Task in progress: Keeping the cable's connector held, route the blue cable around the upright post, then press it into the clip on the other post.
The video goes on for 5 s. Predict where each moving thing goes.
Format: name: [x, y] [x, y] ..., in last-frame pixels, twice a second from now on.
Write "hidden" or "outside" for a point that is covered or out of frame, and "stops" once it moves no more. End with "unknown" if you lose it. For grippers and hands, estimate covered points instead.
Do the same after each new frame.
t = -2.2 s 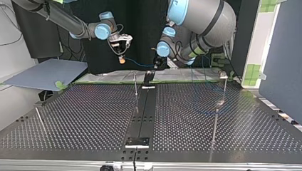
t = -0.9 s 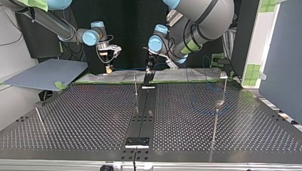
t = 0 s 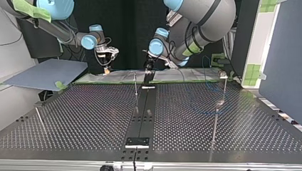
robot's left gripper: [145, 72] [145, 73] [144, 77] [143, 78] [143, 87] [144, 89] [146, 90] [149, 89] [151, 84] [148, 73] [143, 66]
robot's right gripper: [108, 70] [107, 71] [107, 74] [106, 79] [103, 84] stops

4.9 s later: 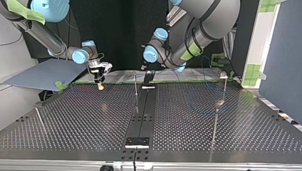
robot's left gripper: [143, 65] [143, 70] [140, 72] [137, 74] [137, 69] [136, 69] [136, 69] [136, 69] [137, 66] [138, 63] [143, 59]

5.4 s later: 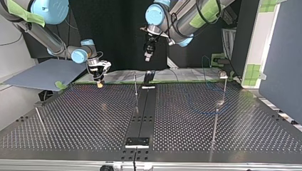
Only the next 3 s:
robot's left gripper: [146, 57] [153, 53] [159, 46] [162, 43] stops

